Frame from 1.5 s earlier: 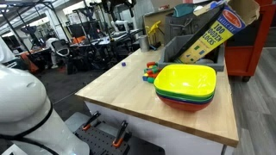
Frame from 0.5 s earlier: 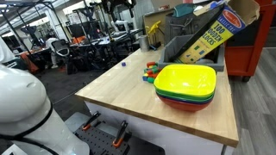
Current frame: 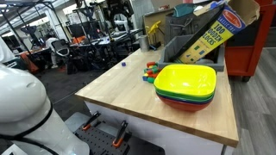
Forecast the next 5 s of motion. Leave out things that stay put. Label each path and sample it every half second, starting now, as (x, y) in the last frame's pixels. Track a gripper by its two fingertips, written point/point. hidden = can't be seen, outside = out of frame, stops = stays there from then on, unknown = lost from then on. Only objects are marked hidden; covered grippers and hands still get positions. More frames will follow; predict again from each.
red rectangular block: (151, 65) (151, 65) (151, 65) (151, 65) (151, 65) (151, 65) (151, 65) (151, 65) (151, 65) (151, 64) (147, 60)
gripper: (130, 26)/(116, 28) (131, 37)/(120, 37) (130, 48)/(123, 46) (133, 50)/(130, 47) (141, 52)/(139, 49) (145, 57)/(144, 54) (146, 61)/(146, 58) (148, 63)/(148, 60) (149, 65)/(149, 63) (149, 64)/(149, 63) (146, 60)/(146, 59)

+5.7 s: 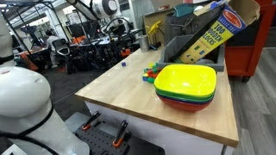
red rectangular block: (125, 53) (115, 57) (114, 59) (113, 63) (117, 65) (119, 66) (118, 68) (115, 70) (114, 72) stops
gripper: (125, 52)/(124, 51) (115, 56)/(113, 55) (114, 58)/(111, 58) (113, 62)/(109, 63) (119, 63)/(116, 64) (120, 65)/(117, 66) (119, 67)/(116, 68) (116, 69)/(113, 70) (114, 71)/(112, 72) stops

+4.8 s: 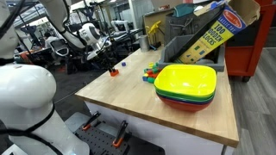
gripper: (114, 72)/(112, 73) (116, 69)/(110, 70) (118, 62)/(112, 62) (117, 57)/(111, 57) (118, 57)/(111, 57) (123, 56)/(115, 57) (126, 58)/(118, 59) (129, 61)/(121, 62) (128, 63)/(121, 64) (126, 64)/(123, 65) (126, 61)/(123, 62)

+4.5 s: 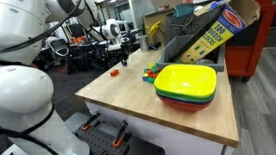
small purple cube: (125, 64) (121, 63) (118, 61) (115, 59) (110, 61) (107, 62) (108, 64) (111, 66) (113, 68) stops
gripper: (126, 64)/(124, 65) (126, 61)/(123, 61) (123, 58)/(120, 58) (118, 61)/(115, 61) (115, 64)/(113, 64) (113, 65)/(111, 64) (113, 66)/(110, 66) (114, 67)/(111, 67) (114, 69)/(112, 69) stops

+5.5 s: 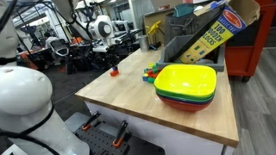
gripper: (117, 69)/(114, 69) (117, 69)/(114, 69) (116, 69)/(114, 69) (116, 69)/(114, 69) (116, 69)/(114, 69) (118, 69)/(111, 68) (119, 66)/(112, 65) (118, 63)/(116, 63) (119, 64)/(119, 64) stops

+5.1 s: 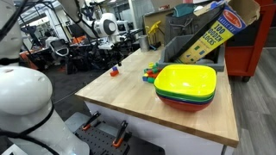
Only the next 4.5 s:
gripper: (120, 66)/(120, 66) (119, 67)/(119, 67) (118, 67)/(118, 67) (117, 67)/(117, 67) (117, 67)/(117, 67) (116, 66)/(116, 66) (114, 66)/(114, 66) (112, 65)/(112, 65) (108, 68)/(108, 68) (106, 69)/(106, 69)

